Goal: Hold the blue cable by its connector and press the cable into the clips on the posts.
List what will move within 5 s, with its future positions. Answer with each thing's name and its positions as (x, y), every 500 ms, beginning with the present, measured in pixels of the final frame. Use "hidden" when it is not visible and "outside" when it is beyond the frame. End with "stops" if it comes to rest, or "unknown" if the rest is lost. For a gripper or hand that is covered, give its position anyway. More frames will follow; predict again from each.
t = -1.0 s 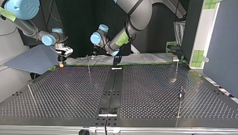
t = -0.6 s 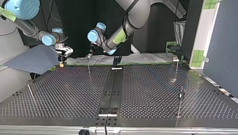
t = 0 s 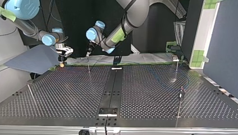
robot's left gripper: (89, 54) (90, 52) (87, 52) (93, 54) (96, 52) (99, 49) (102, 43) (107, 36) (114, 30) (121, 30) (127, 26)
robot's right gripper: (64, 64) (65, 64) (65, 64) (66, 64) (66, 64) (67, 64) (67, 64) (67, 63) (67, 62) (64, 65) (59, 71)

